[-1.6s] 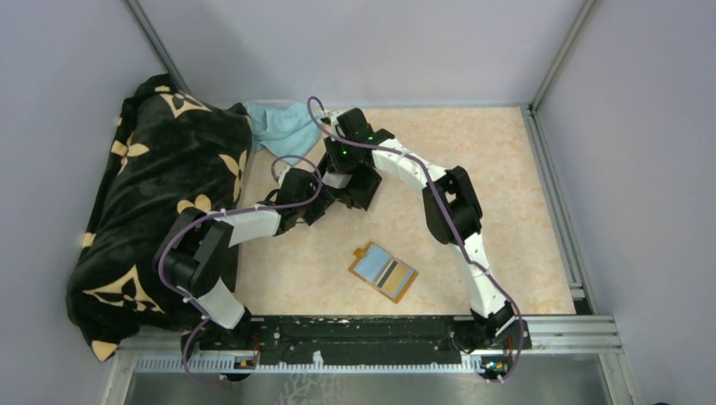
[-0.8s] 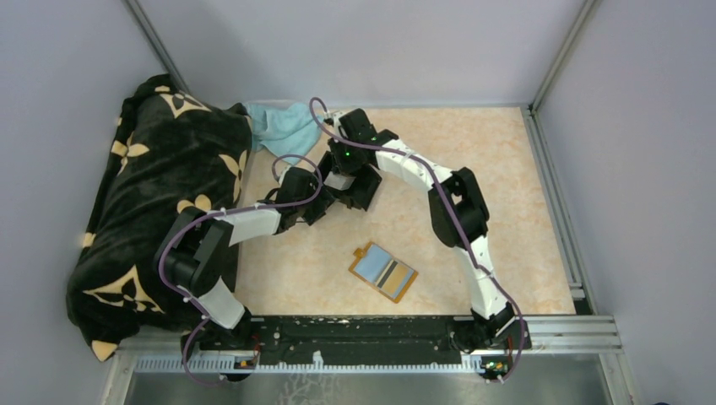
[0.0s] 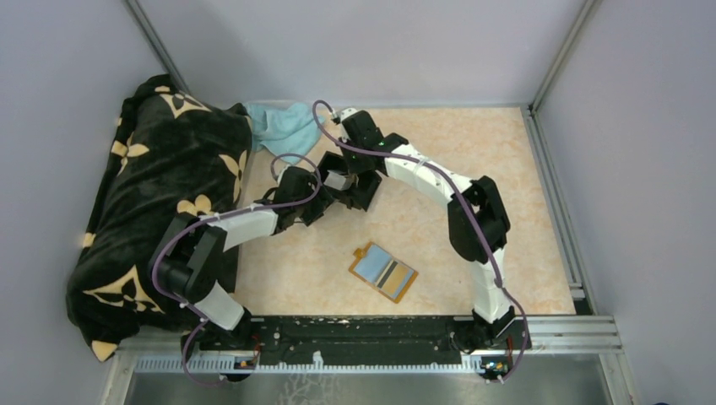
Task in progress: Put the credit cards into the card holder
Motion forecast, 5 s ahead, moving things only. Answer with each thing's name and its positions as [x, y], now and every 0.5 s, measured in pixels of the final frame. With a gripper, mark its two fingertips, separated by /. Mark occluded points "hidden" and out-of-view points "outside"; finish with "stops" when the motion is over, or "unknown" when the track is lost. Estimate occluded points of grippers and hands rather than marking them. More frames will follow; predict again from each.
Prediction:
gold credit card with black stripe: hidden hidden [378, 235] [377, 236] [376, 238] [373, 244] [367, 223] [361, 200] [367, 203] [376, 209] [379, 211]
robot's left gripper: [322, 211]/[337, 197] [321, 204]/[336, 192] [355, 203]/[367, 207] [366, 225]/[371, 233] [372, 241]/[373, 247] [376, 248]/[376, 248] [376, 240]/[376, 240] [366, 205]/[366, 205] [371, 204]/[371, 204] [383, 210]/[383, 210] [387, 211]/[387, 211]
robot's right gripper: [350, 166]/[350, 166] [363, 164]/[363, 164] [383, 210]/[384, 209] [381, 227]/[381, 227] [381, 226]/[381, 226] [381, 227]/[381, 227] [388, 206]/[403, 202] [410, 165]/[441, 166] [394, 193]/[413, 192] [386, 202]/[398, 202] [384, 202]/[386, 202]

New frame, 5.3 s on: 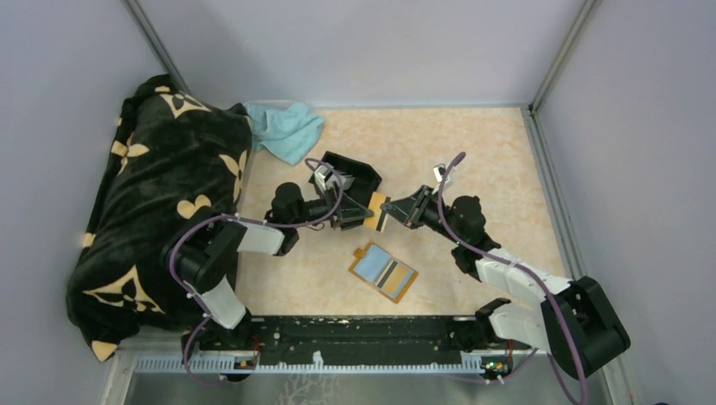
orange card holder: [383, 272] [383, 272] [383, 272] [382, 272] [381, 271] [378, 264] [374, 258] [372, 253] stops
gold credit card with black stripe: [377, 211] [385, 232] [390, 261] [391, 272] [388, 269] [385, 258] [382, 247] [379, 240] [377, 247] stops
robot's left gripper: [371, 218]/[372, 212] [353, 225]/[356, 224] [346, 255]/[346, 255] [352, 255]/[352, 255] [352, 257]/[352, 257] [345, 265]/[345, 265] stops
robot's right gripper: [383, 203]/[383, 203] [397, 218]/[397, 218] [401, 259]/[401, 259] [400, 265]/[400, 265] [395, 262]/[395, 262] [388, 248]/[388, 248] [377, 232]/[377, 232] [379, 227]/[379, 227] [377, 240]/[378, 240] stops

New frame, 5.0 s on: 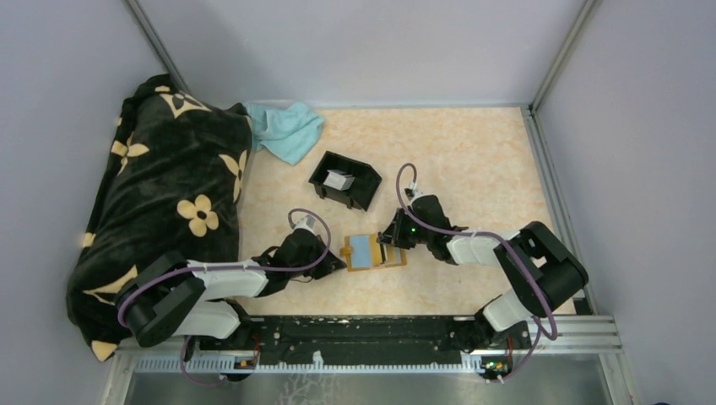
gold credit card with black stripe: [378, 248] [378, 248] [378, 248] [379, 247] [379, 246] [377, 246] [375, 244] [373, 242] [368, 241] stops

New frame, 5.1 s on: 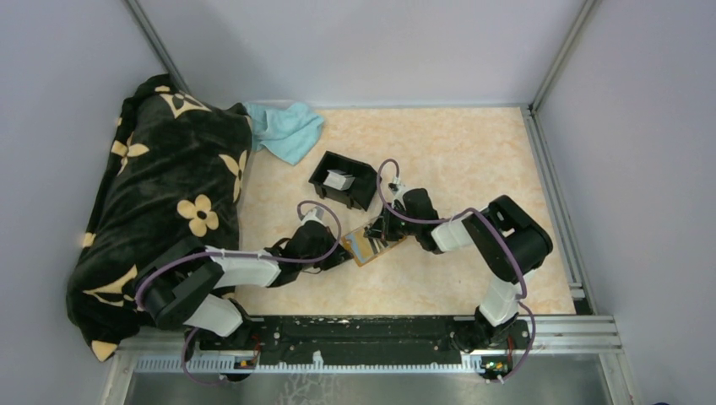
orange card holder: [373, 241] [377, 242] [381, 242] [388, 242] [390, 241] [396, 235] [402, 233] [410, 230] [415, 227] [416, 225] [413, 222]
gold credit card with black stripe: [366, 244] [368, 244] [370, 245] [376, 245] [378, 244] [385, 239] [390, 237] [398, 233] [402, 230] stops
robot's right gripper: [366, 235]/[366, 235] [367, 236]/[367, 236] [365, 237]/[368, 237] [367, 237]/[381, 236] [369, 236]/[384, 234] [376, 230]/[392, 229] [383, 225]/[400, 224] [390, 222]/[407, 222] [395, 221]/[412, 219] [393, 221]/[413, 218] [387, 219]/[410, 215]

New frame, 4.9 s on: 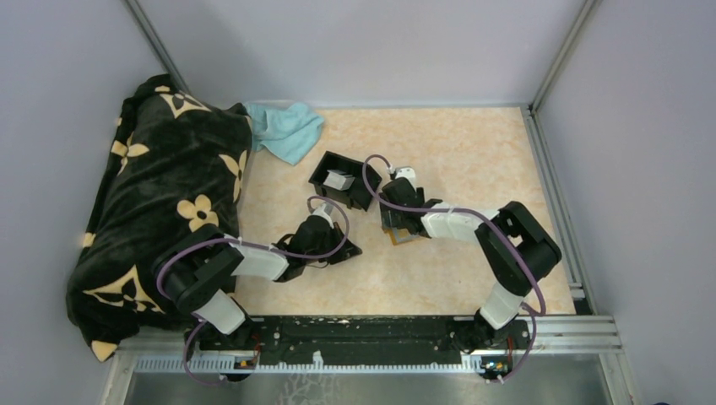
robot's left gripper: [359, 252]/[359, 252] [364, 252]/[364, 252] [364, 252]/[364, 252] [364, 251]/[364, 251] [374, 247]/[374, 247] [389, 242]/[389, 242] stops
robot's right gripper: [388, 220]/[411, 216] [387, 215]/[404, 213] [390, 221]/[417, 217] [389, 217]/[416, 214] [433, 206]/[460, 214] [437, 216]/[461, 228] [436, 210]/[456, 224] [431, 213]/[449, 225] [429, 222]/[443, 232] [425, 222]/[438, 231] [410, 219]/[423, 225]

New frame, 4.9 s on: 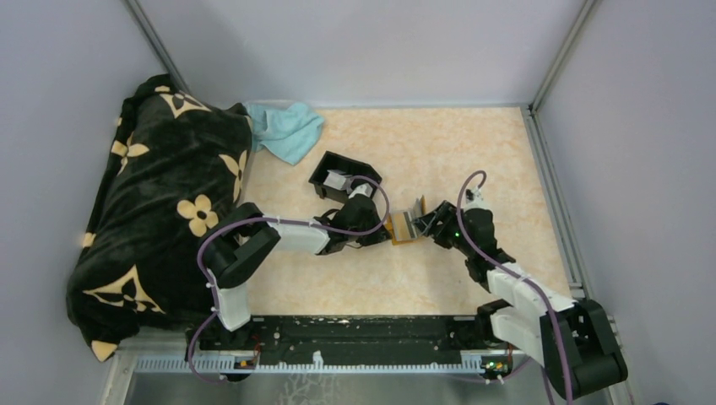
orange card holder: [407, 223] [401, 223] [397, 222] [395, 220] [397, 223] [401, 226] [402, 227] [402, 227] [400, 226] [397, 224] [390, 220]
robot's left gripper: [388, 238]/[388, 238] [388, 238]/[388, 238] [386, 237]/[388, 237] [381, 234]/[385, 232] [364, 238]/[367, 236] [367, 244]/[371, 243] [396, 212]/[401, 212] [393, 228]/[398, 228] [386, 236]/[391, 236] [385, 236]/[390, 235] [372, 233]/[377, 232]
robot's right gripper: [413, 220]/[426, 227] [399, 225]/[412, 231] [397, 225]/[407, 230] [399, 224]/[405, 227] [400, 227]/[414, 233] [413, 227]/[429, 235] [411, 225]/[427, 232] [410, 226]/[425, 233] [407, 227]/[421, 233] [403, 224]/[414, 230] [397, 226]/[408, 231]

